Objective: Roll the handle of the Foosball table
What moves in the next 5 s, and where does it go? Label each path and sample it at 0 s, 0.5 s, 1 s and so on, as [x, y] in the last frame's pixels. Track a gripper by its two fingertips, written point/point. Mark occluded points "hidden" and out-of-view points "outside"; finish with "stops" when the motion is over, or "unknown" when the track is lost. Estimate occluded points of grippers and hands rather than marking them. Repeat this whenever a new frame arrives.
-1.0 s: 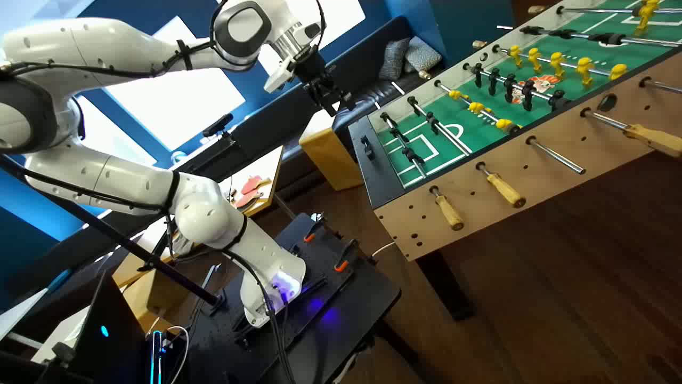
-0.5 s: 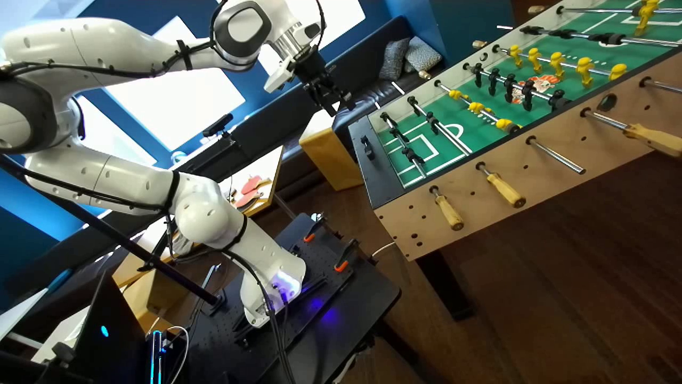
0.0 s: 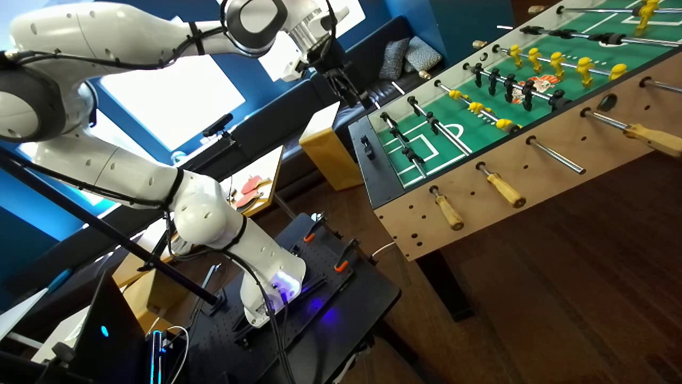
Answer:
gripper: [369, 105]/[354, 105] [420, 123]/[409, 111] [434, 145]/[430, 126] [445, 145]/[448, 121] [462, 170]/[476, 139] [471, 192]/[491, 162] [473, 188]/[493, 158] [480, 196]/[504, 168] [493, 210]/[519, 184] [503, 204]/[518, 189] [506, 201]/[517, 189]

